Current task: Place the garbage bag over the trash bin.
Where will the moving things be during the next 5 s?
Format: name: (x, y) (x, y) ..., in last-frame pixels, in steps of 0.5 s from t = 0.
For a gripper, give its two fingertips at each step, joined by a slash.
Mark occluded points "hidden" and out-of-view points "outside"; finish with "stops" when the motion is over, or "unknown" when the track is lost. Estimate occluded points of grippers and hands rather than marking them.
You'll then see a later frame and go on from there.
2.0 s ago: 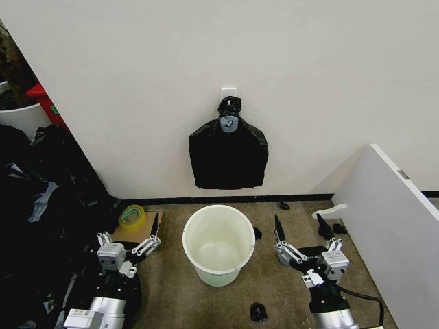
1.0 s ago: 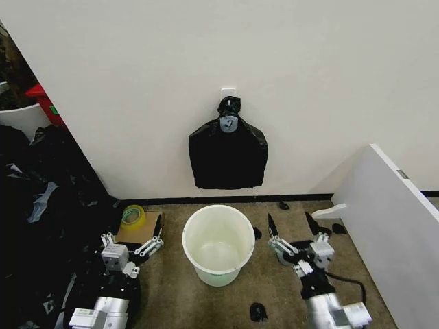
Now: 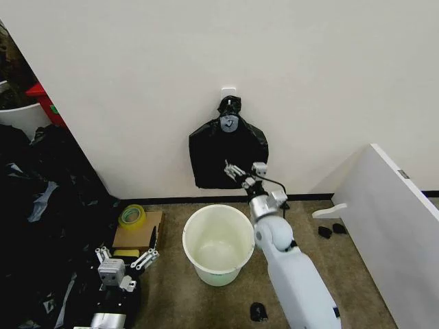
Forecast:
robot's left gripper: (117, 227)/(153, 229) (114, 222)/(151, 223) (114, 220)/(150, 220) (114, 220)/(150, 220) (116, 220)/(152, 220) (118, 219)/(155, 220) (120, 217)/(156, 218) stops
robot's right gripper: (248, 152)/(226, 151) (240, 130)/(219, 128) (231, 123)/(222, 122) (226, 123)/(226, 123) (222, 145)/(222, 145) (225, 169)/(225, 169) (225, 196)/(224, 196) (221, 208)/(221, 208) (221, 216)/(221, 216) (221, 222)/(220, 222) (224, 207)/(223, 207)

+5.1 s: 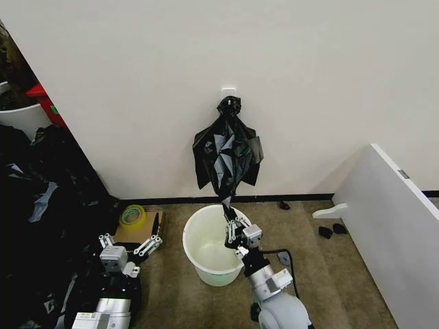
black garbage bag with gray edges: (228, 151) (233, 151) (237, 151) (234, 151) (231, 151) (228, 151) (233, 151) (233, 151) (227, 150) stops
robot's left gripper: (121, 214)/(157, 215) (123, 212)/(158, 214) (123, 211)/(158, 213) (123, 211)/(158, 212) (123, 209)/(158, 210) (122, 207)/(157, 208) (119, 200)/(155, 200) (118, 195)/(153, 194) (144, 174)/(175, 177) (182, 153)/(208, 156) (198, 157)/(219, 157)
robot's right gripper: (224, 204)/(224, 204) (242, 203)/(233, 206) (274, 201)/(247, 207) (275, 186)/(245, 194) (234, 158)/(206, 173) (225, 148)/(202, 161) (239, 156)/(227, 163) (237, 158)/(237, 158) (219, 146)/(219, 146) (223, 149)/(223, 149) (226, 148)/(226, 148)

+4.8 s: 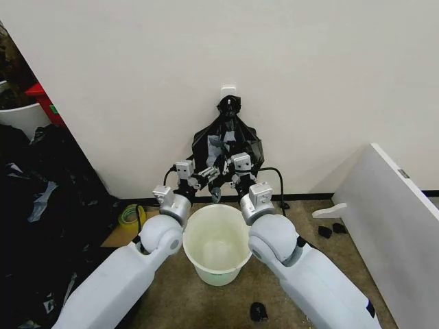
black garbage bag with gray edges: (227, 151) (227, 151) (227, 151) (227, 154) (227, 163) (227, 180) (225, 201) (227, 213) (226, 228) (223, 238) (221, 249)
robot's left gripper: (195, 156)/(219, 157) (207, 159)/(220, 159) (213, 160)/(214, 160) (200, 166)/(200, 166) (195, 174)/(195, 174) (201, 184)/(201, 184) (207, 181)/(207, 181) (210, 198)/(211, 198) (196, 215)/(197, 215) (190, 230)/(190, 230) (185, 249)/(185, 249)
robot's right gripper: (226, 148)/(226, 148) (226, 148)/(226, 148) (229, 146)/(229, 146) (241, 162)/(241, 162) (251, 171)/(251, 171) (258, 184)/(258, 184) (257, 204)/(257, 204) (267, 202)/(267, 202) (260, 218)/(259, 217) (263, 251)/(263, 251) (260, 268)/(260, 268)

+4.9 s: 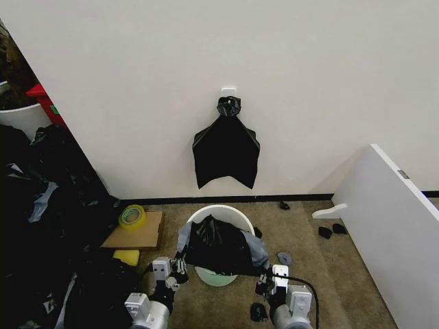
black garbage bag with gray edges: (222, 247) (219, 255) (217, 250) (217, 255) (216, 254) (215, 254) (215, 252) (213, 251) stops
robot's left gripper: (185, 247)/(185, 247) (183, 258)/(183, 258) (180, 247)/(180, 247) (173, 260)/(183, 260) (156, 259)/(180, 257) (146, 247)/(171, 244) (147, 246)/(172, 246) (149, 246)/(173, 247) (151, 244)/(175, 245) (156, 239)/(180, 242) (156, 240)/(180, 242)
robot's right gripper: (261, 266)/(261, 266) (255, 274)/(255, 274) (253, 268)/(253, 268) (263, 276)/(250, 276) (281, 273)/(253, 275) (288, 274)/(258, 278) (288, 270)/(257, 274) (290, 253)/(258, 259) (258, 230)/(232, 233) (218, 230)/(194, 228) (191, 235)/(173, 235)

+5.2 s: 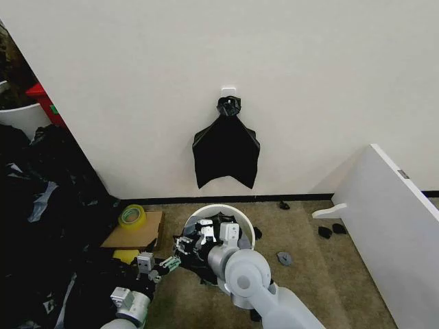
robot's left gripper: (156, 241)/(180, 243) (155, 241)/(179, 243) (158, 240)/(182, 243) (157, 241)/(182, 245) (157, 239)/(182, 244) (158, 240)/(182, 244) (158, 240)/(183, 245) (159, 240)/(184, 247) (160, 246)/(186, 254) (163, 251)/(189, 259) (161, 259)/(188, 264)
robot's right gripper: (187, 237)/(174, 237) (180, 236)/(180, 236) (170, 229)/(169, 229) (169, 224)/(169, 224) (188, 232)/(173, 235) (183, 234)/(171, 236) (175, 232)/(174, 232) (170, 229)/(169, 229) (185, 233)/(170, 235) (219, 219)/(193, 226) (256, 187)/(237, 197)

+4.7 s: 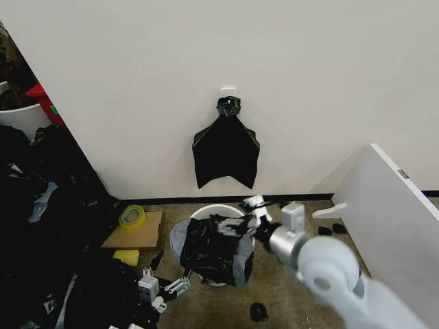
black garbage bag with gray edges: (212, 249) (212, 249) (212, 249) (212, 249) (212, 247) (211, 240) (214, 230) (217, 228) (214, 231) stops
white plastic trash bin: (219, 245) (219, 245) (219, 245) (219, 244) (219, 242) (220, 236) (225, 229) (229, 229) (225, 236) (220, 237) (220, 240)
robot's left gripper: (164, 254)/(191, 260) (153, 259)/(181, 264) (149, 256)/(177, 259) (151, 254)/(179, 257) (152, 256)/(180, 259) (152, 253)/(180, 256) (154, 250)/(182, 253) (155, 248)/(183, 251) (144, 246)/(173, 246) (139, 244)/(167, 243) (141, 245)/(169, 245)
robot's right gripper: (241, 204)/(217, 214) (260, 186)/(244, 196) (247, 202)/(234, 211) (236, 211)/(230, 215) (232, 214)/(231, 215) (236, 207)/(236, 207) (251, 207)/(251, 207) (259, 216)/(258, 216) (255, 227)/(255, 227) (250, 227)/(250, 227) (251, 231)/(248, 230)

